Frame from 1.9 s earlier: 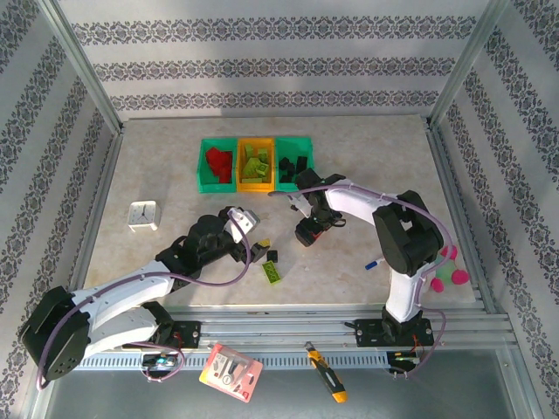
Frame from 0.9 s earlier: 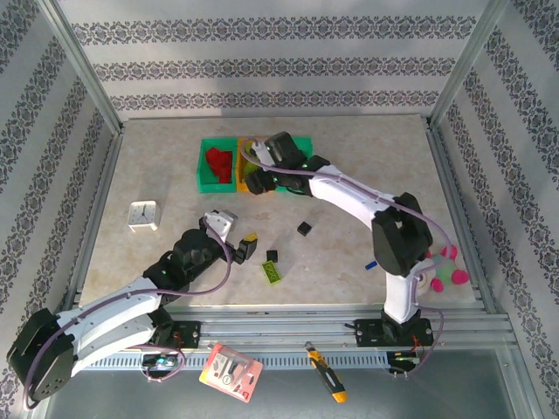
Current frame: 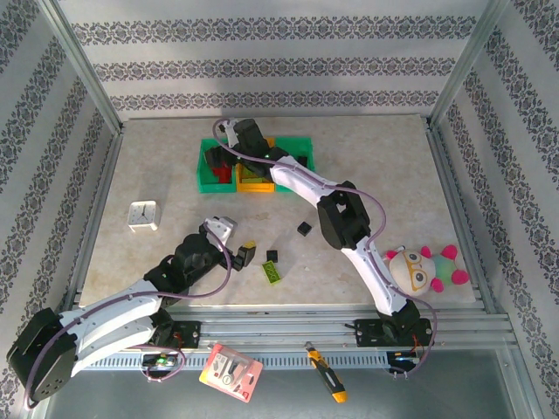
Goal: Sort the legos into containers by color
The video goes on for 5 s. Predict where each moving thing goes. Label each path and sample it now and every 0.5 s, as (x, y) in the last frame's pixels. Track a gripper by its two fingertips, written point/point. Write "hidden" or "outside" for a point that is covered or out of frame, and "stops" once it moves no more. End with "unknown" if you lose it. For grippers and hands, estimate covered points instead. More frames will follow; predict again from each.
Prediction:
lime green lego brick: (272, 272) (272, 272) (272, 272) hidden hidden hidden hidden hidden (260, 162) stops
robot's left gripper: (226, 225)/(252, 242) (246, 234)/(267, 257) (257, 255)/(272, 281) (271, 262)/(282, 286) (273, 267)/(278, 275) (255, 220)/(263, 225) (245, 163)/(254, 164) (250, 155)/(268, 157) (232, 164)/(260, 173) (234, 212)/(257, 233) (242, 227)/(263, 250)
robot's right gripper: (209, 154)/(229, 146) (244, 160)/(268, 151) (289, 183)/(314, 177) (291, 179)/(316, 175) (291, 179)/(316, 175) (289, 180)/(314, 175) (289, 180)/(314, 176) (289, 185)/(313, 180) (289, 218)/(312, 207) (295, 232)/(314, 219) (298, 233)/(310, 225)

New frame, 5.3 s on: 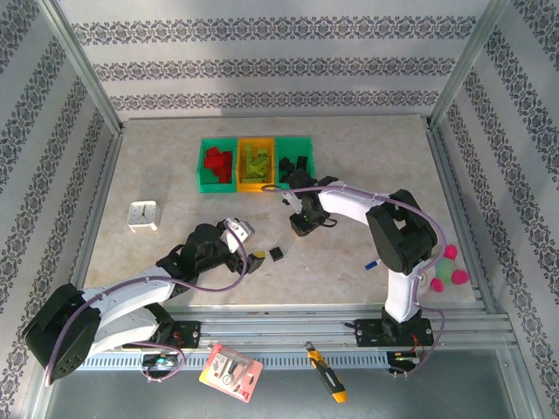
robot's left gripper: (243, 228)/(263, 252) (247, 230)/(266, 254) (256, 230)/(274, 255) (264, 228)/(281, 254) (274, 241)/(284, 260) (277, 251)/(280, 256) (275, 225)/(280, 231) (286, 172)/(292, 175) (290, 150)/(296, 152) (283, 149)/(302, 155) (243, 150)/(274, 160)
robot's right gripper: (301, 231)/(308, 226) (295, 191)/(302, 188) (287, 160)/(295, 158) (290, 162)/(311, 158) (311, 185)/(333, 183) (312, 186)/(334, 184) (316, 181)/(340, 180) (316, 181)/(343, 176) (315, 183)/(343, 179) (321, 184)/(350, 180) (335, 180)/(366, 178)

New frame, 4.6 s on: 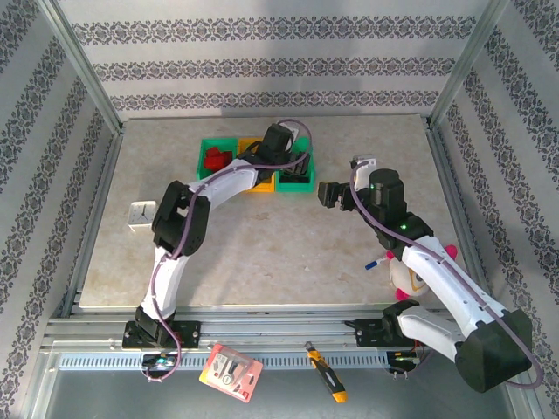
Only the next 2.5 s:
robot's left gripper: (278, 150)/(302, 158) (229, 159)/(261, 169) (169, 203)/(202, 207) (164, 201)/(195, 203) (162, 197)/(193, 197) (162, 197)/(193, 197)
robot's right gripper: (323, 183)/(352, 179) (340, 179)/(372, 178) (364, 194)/(395, 196) (362, 188)/(392, 189) stops

